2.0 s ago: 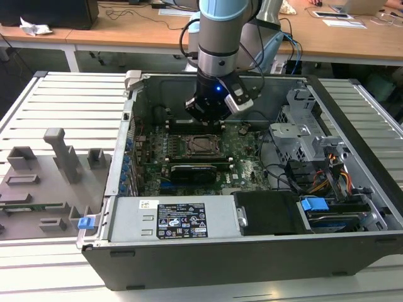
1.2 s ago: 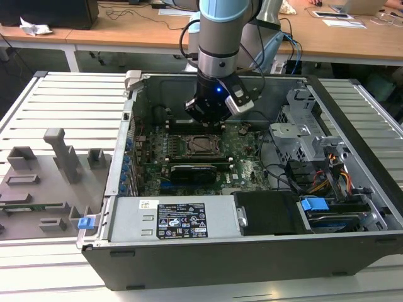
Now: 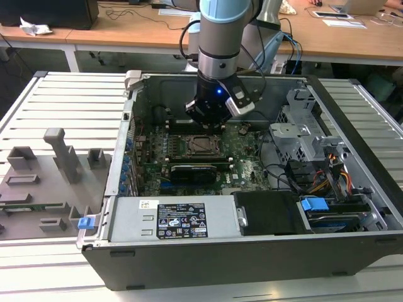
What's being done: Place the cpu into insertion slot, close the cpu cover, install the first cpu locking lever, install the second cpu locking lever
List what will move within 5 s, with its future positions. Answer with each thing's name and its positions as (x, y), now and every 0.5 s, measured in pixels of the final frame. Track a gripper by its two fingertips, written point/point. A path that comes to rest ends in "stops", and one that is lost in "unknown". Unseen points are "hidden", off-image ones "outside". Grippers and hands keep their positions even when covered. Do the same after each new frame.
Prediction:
gripper: (210, 135)/(209, 135) (210, 132)/(210, 132) (211, 135)/(211, 135) (211, 136)/(211, 136) (211, 138)/(211, 138) (212, 140)/(212, 140) (212, 139)/(212, 139) (212, 140)/(212, 140) (212, 142)/(212, 142) (212, 143)/(212, 143) (212, 147)/(212, 147)

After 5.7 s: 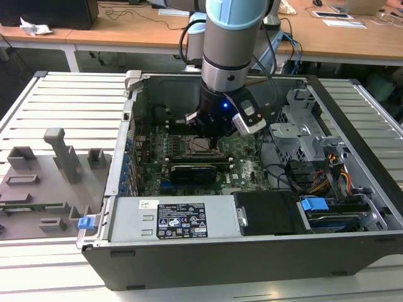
metal CPU locking lever: (214, 147) (212, 147) (209, 147) (207, 147) (205, 148) (204, 149) (203, 151) (203, 152) stops
gripper: (213, 149)/(212, 149) (211, 151)/(211, 151) (205, 150)/(205, 150) (203, 147)/(203, 147) (201, 147)/(201, 147) (198, 149)/(198, 149) (197, 152)/(197, 152) (197, 152)/(196, 152) (196, 153)/(196, 153) (194, 154)/(194, 154) (192, 155)/(191, 155)

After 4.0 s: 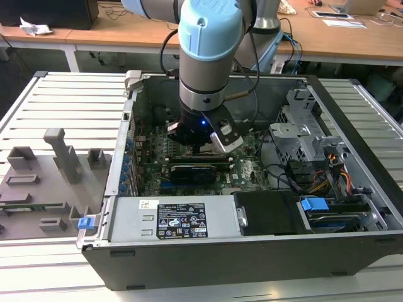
gripper: (196, 153)/(196, 153) (194, 154)/(194, 154) (192, 155)/(191, 155) (190, 155)/(189, 155) (188, 157)/(188, 157) (187, 157)/(187, 157) (186, 157)/(186, 157) stops

